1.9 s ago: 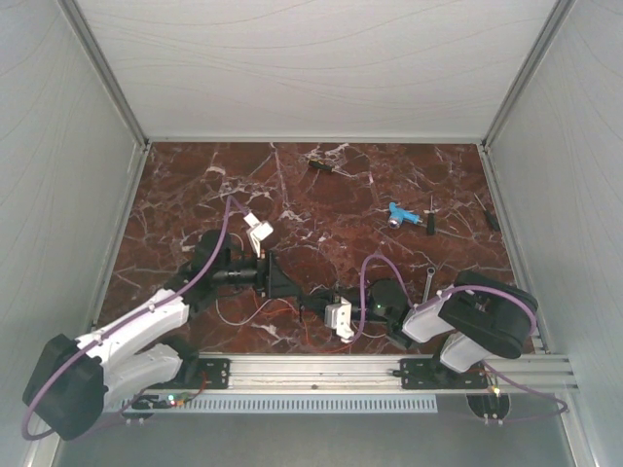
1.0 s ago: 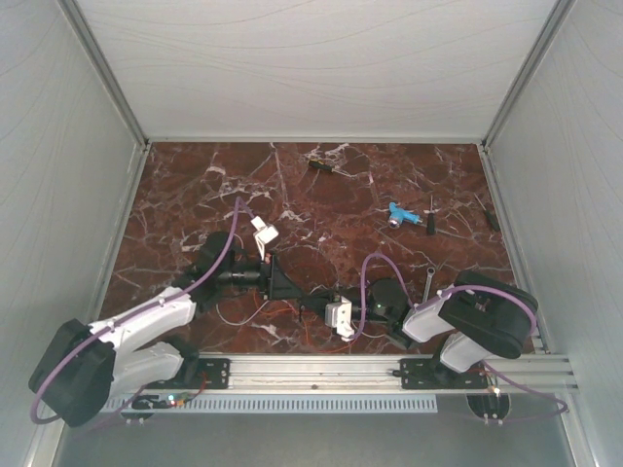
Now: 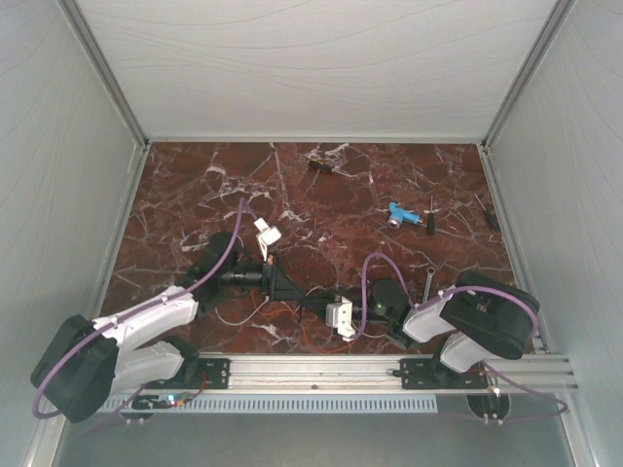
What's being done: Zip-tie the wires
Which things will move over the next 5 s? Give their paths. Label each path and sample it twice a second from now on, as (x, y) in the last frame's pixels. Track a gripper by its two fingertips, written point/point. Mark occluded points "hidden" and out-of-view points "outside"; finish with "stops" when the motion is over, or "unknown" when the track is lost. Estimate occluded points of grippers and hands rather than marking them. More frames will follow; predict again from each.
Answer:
red and white wire bundle: (300, 313) (300, 313) (300, 312) (299, 311) (298, 309) (297, 305) (296, 301) stops
black zip tie: (301, 308) (299, 306) (298, 302) (299, 297) (297, 293) (296, 287) (295, 282) (295, 278) (294, 275) stops
robot's left gripper: (306, 296)/(306, 296) (305, 291)/(305, 292) (305, 288)/(305, 288) (305, 280)/(305, 280) (301, 274)/(302, 274) (299, 268)/(299, 268) (300, 258)/(300, 258) (296, 257)/(296, 257) (294, 253)/(294, 253) stops
robot's right gripper: (297, 301)/(297, 298) (296, 301)/(296, 299) (296, 300)/(296, 298) (295, 303)/(295, 301) (294, 306)/(294, 304) (293, 301)/(293, 299) (296, 305)/(297, 284) (304, 280)/(314, 253) (302, 262)/(321, 249) (295, 282)/(310, 277) (290, 278)/(302, 274)

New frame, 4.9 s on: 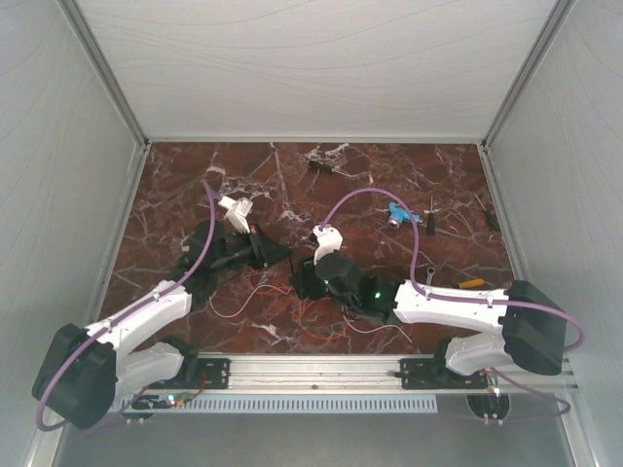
black zip tie: (293, 271) (293, 271) (293, 271) (292, 270) (291, 269) (289, 263) (285, 258) (282, 254) (281, 252) (282, 252) (288, 255)
robot's left gripper: (291, 250)/(292, 250) (291, 250)/(292, 250) (292, 250)/(292, 250) (290, 249)/(290, 249) (284, 249)/(284, 249) (279, 237)/(280, 236) (274, 229)/(274, 229) (266, 225)/(266, 225) (263, 219)/(263, 219) (263, 219)/(264, 219) (234, 205)/(258, 193)

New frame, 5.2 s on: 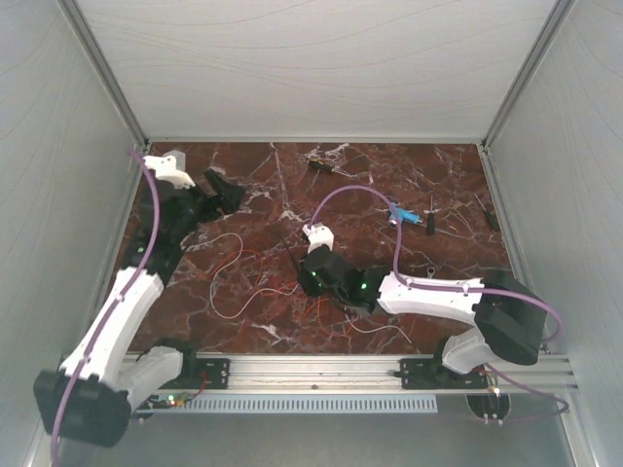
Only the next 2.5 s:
red and white wire bundle: (296, 294) (293, 256) stops
black zip tie: (291, 256) (301, 219) stops
robot's left gripper: (215, 196)/(243, 188) (206, 232)/(237, 232) (207, 233)/(239, 237) (199, 233)/(233, 239) (194, 239)/(224, 240) (200, 235)/(229, 237)
robot's right gripper: (301, 277)/(303, 276) (285, 189)/(317, 184) (320, 193)/(354, 181) (400, 231)/(435, 229) (401, 240)/(433, 238) (404, 224)/(436, 223)

